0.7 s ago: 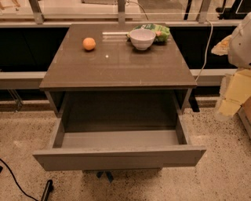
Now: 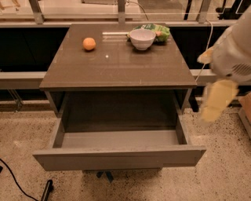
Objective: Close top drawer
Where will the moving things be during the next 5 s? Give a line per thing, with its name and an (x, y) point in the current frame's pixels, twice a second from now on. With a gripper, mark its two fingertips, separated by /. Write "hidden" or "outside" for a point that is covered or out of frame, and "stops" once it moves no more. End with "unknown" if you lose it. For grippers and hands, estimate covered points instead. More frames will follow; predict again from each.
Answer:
grey top drawer: (120, 131) (120, 131) (120, 131) (120, 131) (120, 131) (120, 131) (120, 131) (119, 129) (119, 121) (119, 113) (119, 108)
robot gripper with yellow fingers: (204, 122)/(198, 60) (188, 129)/(184, 69) (172, 135)/(169, 79) (158, 142)/(156, 90) (149, 149)/(147, 104) (140, 156)/(138, 118) (135, 159)/(132, 127) (133, 157)/(129, 132) (132, 146)/(129, 129) (131, 134)/(129, 122) (131, 127)/(131, 115)

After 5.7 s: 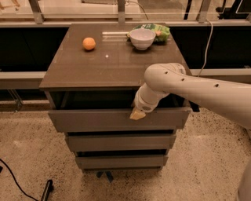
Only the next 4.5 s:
robot gripper with yellow fingers: (132, 118)/(132, 106) (133, 121)/(135, 102) (136, 124)/(140, 95) (136, 122)/(139, 101) (136, 121)/(138, 106) (130, 123)/(132, 114) (125, 125)/(125, 122) (124, 123)/(124, 120) (123, 122)/(124, 118) (124, 121)/(125, 117)

